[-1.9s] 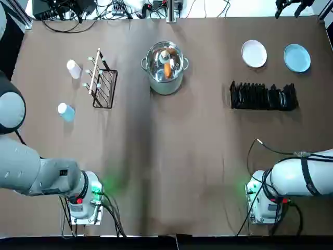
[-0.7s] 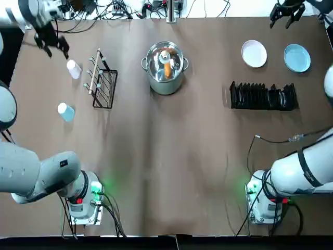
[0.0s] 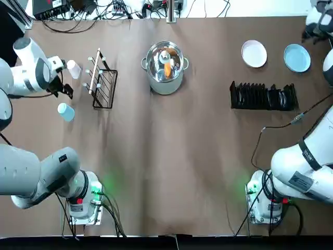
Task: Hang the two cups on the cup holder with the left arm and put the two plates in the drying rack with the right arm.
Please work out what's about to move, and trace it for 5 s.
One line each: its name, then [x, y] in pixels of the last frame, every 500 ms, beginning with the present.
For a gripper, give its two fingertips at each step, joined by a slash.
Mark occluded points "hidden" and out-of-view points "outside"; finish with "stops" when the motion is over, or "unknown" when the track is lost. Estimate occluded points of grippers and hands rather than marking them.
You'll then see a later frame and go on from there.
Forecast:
light blue cup: [66, 112] [66, 112] [66, 112] [67, 112] [66, 98] [66, 80] [67, 64] [77, 65] [83, 66] [84, 68] [85, 70]
light blue plate: [297, 58] [297, 58] [297, 58] [297, 58] [296, 58] [294, 58] [292, 58] [295, 52] [296, 58] [296, 72] [291, 81]
left gripper: [57, 97]/[72, 98] [58, 105]/[71, 106] [59, 106]/[70, 107] [60, 107]/[69, 108] [59, 93]/[69, 92] [58, 75]/[69, 73] [58, 60]/[70, 56] [69, 61]/[80, 57] [74, 63]/[86, 59] [76, 64]/[87, 60] [77, 67]/[89, 63]
right gripper: [303, 42]/[314, 44] [309, 56]/[317, 58] [307, 60]/[313, 62] [306, 64]/[309, 66] [305, 62]/[307, 64] [304, 59]/[306, 61] [304, 55]/[305, 57] [306, 43]/[308, 44] [307, 44]/[309, 46] [307, 57]/[309, 59] [301, 65]/[303, 67]

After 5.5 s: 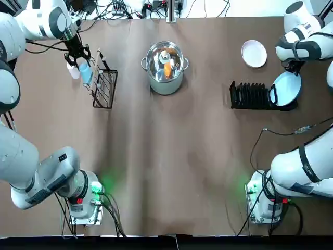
white cup: [74, 69] [74, 69] [74, 69] [74, 69] [74, 69] [74, 69] [74, 69] [74, 69] [74, 69] [74, 68] [74, 61]
white plate: [254, 54] [254, 54] [254, 54] [254, 54] [254, 54] [254, 54] [254, 52] [257, 46] [276, 44] [288, 62] [282, 76]
left gripper: [79, 70]/[90, 66] [75, 65]/[88, 60] [72, 60]/[87, 55] [64, 55]/[80, 51] [66, 60]/[80, 57] [64, 65]/[78, 63] [66, 69]/[80, 67] [67, 69]/[79, 68] [68, 67]/[79, 66] [68, 66]/[79, 65] [68, 59]/[78, 57]
right gripper: [295, 73]/[297, 76] [285, 66]/[290, 67] [276, 59]/[282, 58] [261, 53]/[270, 54] [263, 58]/[270, 60] [262, 59]/[267, 62] [265, 55]/[266, 57] [270, 46]/[271, 48] [290, 36]/[292, 38] [301, 49]/[303, 51] [292, 61]/[294, 63]

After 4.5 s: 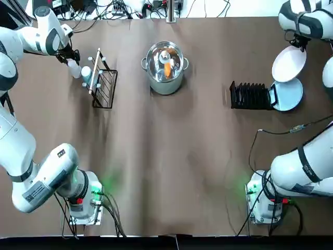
white cup: [74, 68] [74, 60] [76, 49] [81, 46] [85, 50] [89, 53] [91, 55] [92, 58] [92, 61] stops
white plate: [289, 64] [282, 77] [280, 83] [274, 88] [275, 90] stops
left gripper: [68, 66]/[79, 65] [68, 58]/[78, 56] [69, 48]/[81, 45] [74, 46]/[86, 42] [78, 49]/[89, 45] [82, 52]/[93, 48] [85, 55]/[96, 51] [85, 59]/[97, 54] [83, 54]/[96, 49] [77, 46]/[93, 42] [71, 31]/[88, 33]
right gripper: [301, 50]/[303, 52] [292, 62]/[294, 63] [289, 67]/[292, 68] [281, 72]/[284, 73] [277, 72]/[282, 73] [274, 73]/[280, 73] [272, 60]/[278, 57] [267, 31]/[276, 30] [266, 16]/[283, 14] [267, 13]/[287, 11] [270, 15]/[290, 14]

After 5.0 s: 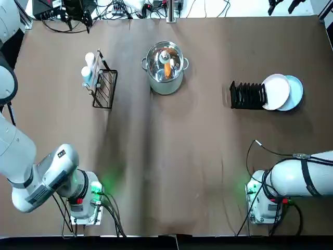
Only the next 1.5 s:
left gripper: [71, 31]/[88, 33] [68, 23]/[87, 27] [63, 19]/[84, 23] [60, 18]/[81, 22]

